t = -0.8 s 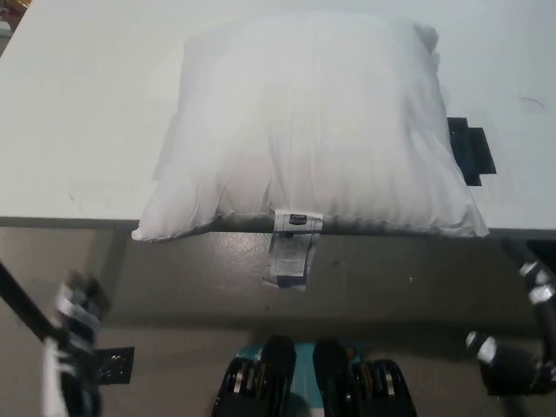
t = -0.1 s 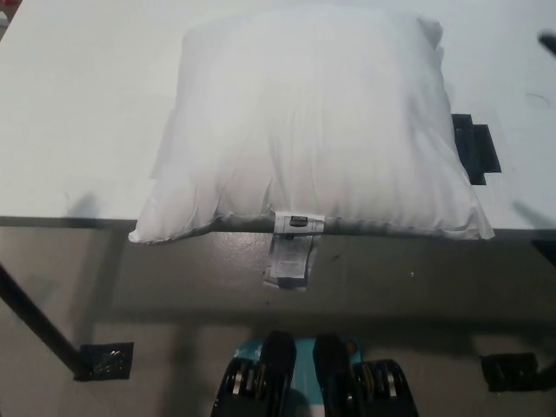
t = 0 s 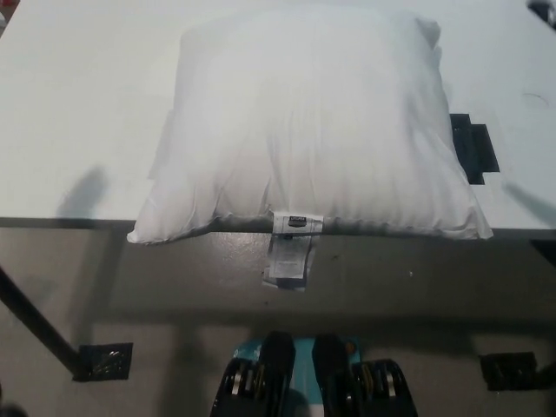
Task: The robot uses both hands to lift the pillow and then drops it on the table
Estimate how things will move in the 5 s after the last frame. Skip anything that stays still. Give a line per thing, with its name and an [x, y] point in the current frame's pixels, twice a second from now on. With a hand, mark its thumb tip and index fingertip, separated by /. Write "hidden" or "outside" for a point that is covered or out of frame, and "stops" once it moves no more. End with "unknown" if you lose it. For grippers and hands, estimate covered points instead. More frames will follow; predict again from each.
white pillow: [311, 127] [311, 127] [304, 121] [294, 122] [288, 123] [297, 122] [310, 120] [313, 115] [306, 92] [295, 31] [311, 0]
left robot hand: outside outside [61, 86]/[46, 82] [93, 98]/[83, 95] [127, 105]/[122, 106] [168, 100]/[164, 107] [202, 109]/[199, 109] [216, 113]/[218, 105] [197, 67]/[201, 65] outside outside
right robot hand: [528, 3]/[554, 0] [436, 21]/[517, 0] [399, 86]/[432, 34] [388, 94]/[411, 53] [380, 103]/[396, 73] [388, 113]/[407, 89] [401, 123]/[412, 90] [407, 136]/[410, 91] [407, 116]/[411, 65] [419, 52]/[422, 0] [443, 0]/[458, 0]

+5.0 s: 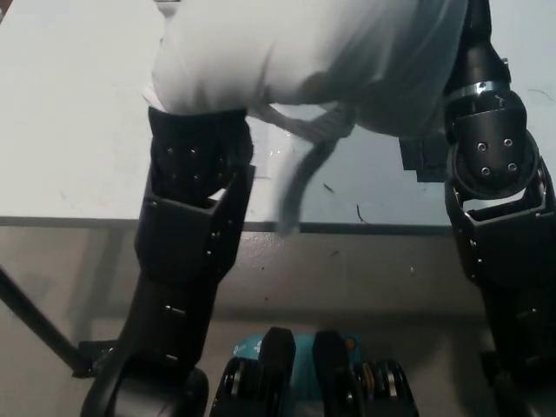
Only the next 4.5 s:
white pillow: [311, 0] [323, 9] [300, 105] [283, 154] [275, 165] stops
left robot hand: outside outside [182, 131]/[183, 137] [177, 155]/[178, 157] [171, 180]/[165, 176] [117, 175]/[103, 150] outside [89, 269]/[75, 263] [133, 340]/[124, 315] [137, 327]/[125, 310]
right robot hand: [443, 0]/[458, 0] [434, 4]/[443, 0] [407, 105]/[415, 76] [390, 153]/[398, 117] [388, 157]/[396, 122] [394, 165]/[425, 110] [449, 217]/[495, 124] [465, 313]/[505, 211] [456, 362]/[489, 269] [448, 342]/[482, 251]

